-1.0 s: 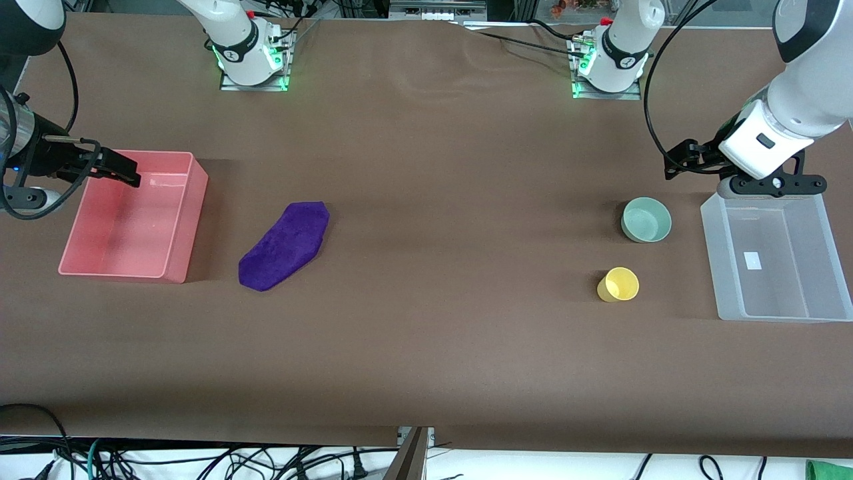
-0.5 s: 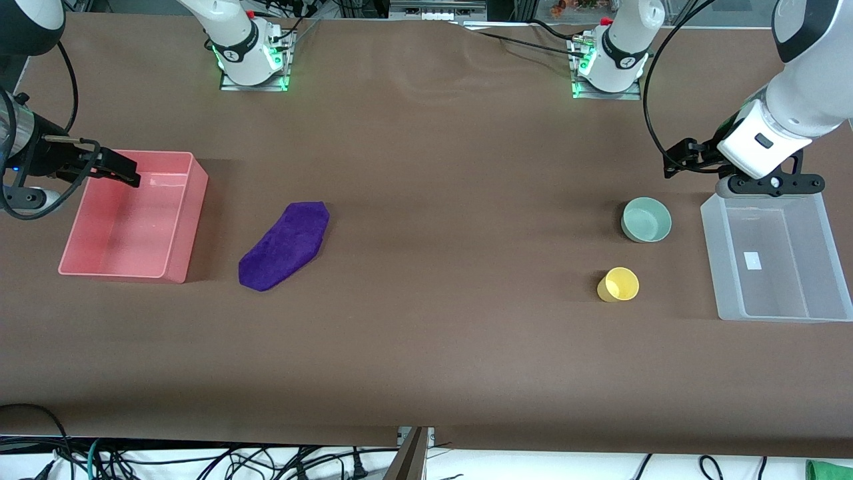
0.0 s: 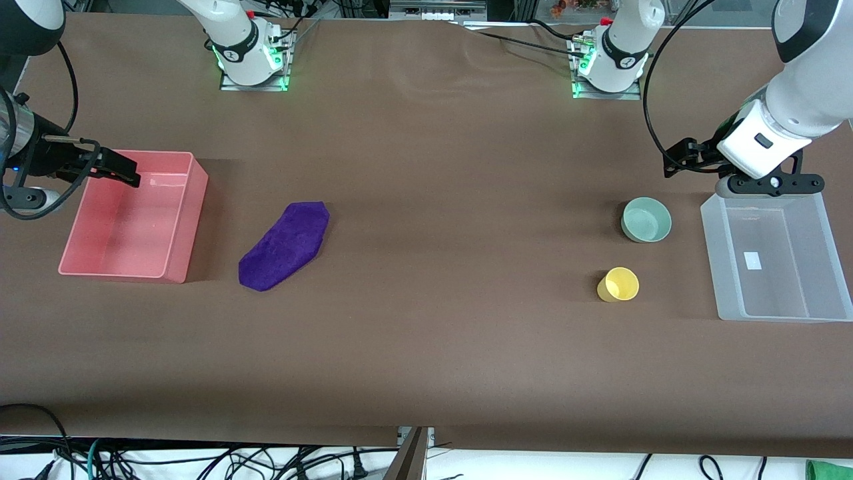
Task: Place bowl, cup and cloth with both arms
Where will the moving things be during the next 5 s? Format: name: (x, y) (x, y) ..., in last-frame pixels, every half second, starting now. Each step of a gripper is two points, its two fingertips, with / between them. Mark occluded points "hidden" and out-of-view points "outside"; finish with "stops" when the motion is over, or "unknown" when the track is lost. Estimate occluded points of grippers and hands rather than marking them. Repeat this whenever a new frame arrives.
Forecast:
green bowl: (646, 220) (646, 220) (646, 220) (646, 220) (650, 222) (654, 224) (684, 220) (740, 218) (750, 244) stops
purple cloth: (285, 245) (285, 245) (285, 245) (285, 245) (285, 245) (285, 245) (285, 244) (268, 239) (214, 228) (136, 201) (149, 220)
robot's left gripper: (668, 172)/(718, 172) (674, 177)/(722, 183) (670, 198)/(710, 215) (655, 218)/(683, 245) (640, 223)/(660, 249) (650, 240)/(655, 247) (693, 239)/(694, 240) (782, 235)/(783, 236) (766, 260)/(769, 264) (778, 249)/(800, 276) (671, 263)/(705, 279)
robot's right gripper: (83, 180)/(135, 182) (82, 180)/(135, 182) (82, 181)/(134, 183) (122, 203)/(170, 205) (207, 250)/(248, 252) (245, 245)/(281, 245) (269, 243)/(298, 244) (283, 244)/(287, 244) (210, 230)/(212, 229) (114, 197)/(116, 197) (118, 204)/(129, 202)

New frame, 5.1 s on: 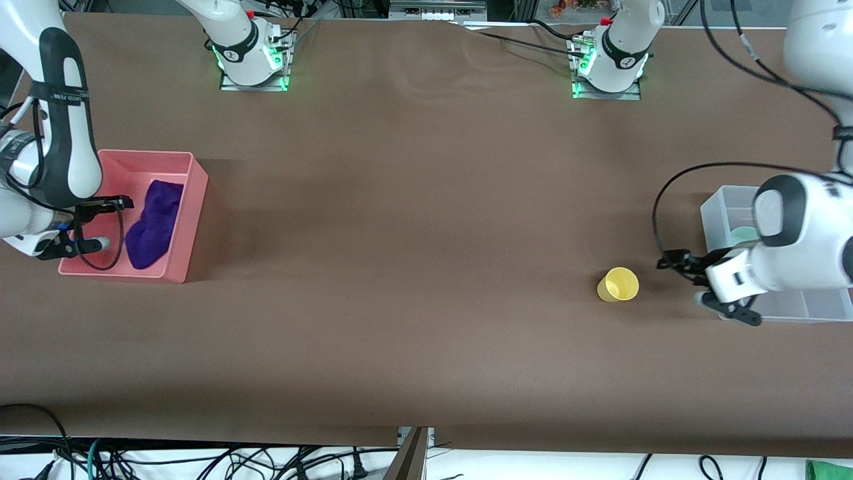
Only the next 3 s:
yellow cup: (618, 284) (630, 283) (641, 283) (702, 261) (753, 245) stops
robot's left gripper: (659, 265)/(693, 279) (622, 285)/(644, 289) (636, 290)/(637, 291) (718, 262)/(720, 262) (783, 241)/(785, 241) (762, 241)/(787, 253) (697, 238)/(741, 255)
robot's right gripper: (114, 206)/(129, 204) (92, 219)/(135, 209) (86, 190)/(138, 183) (64, 183)/(120, 177) (80, 177)/(133, 176) (76, 182)/(130, 182) (76, 183)/(131, 182)

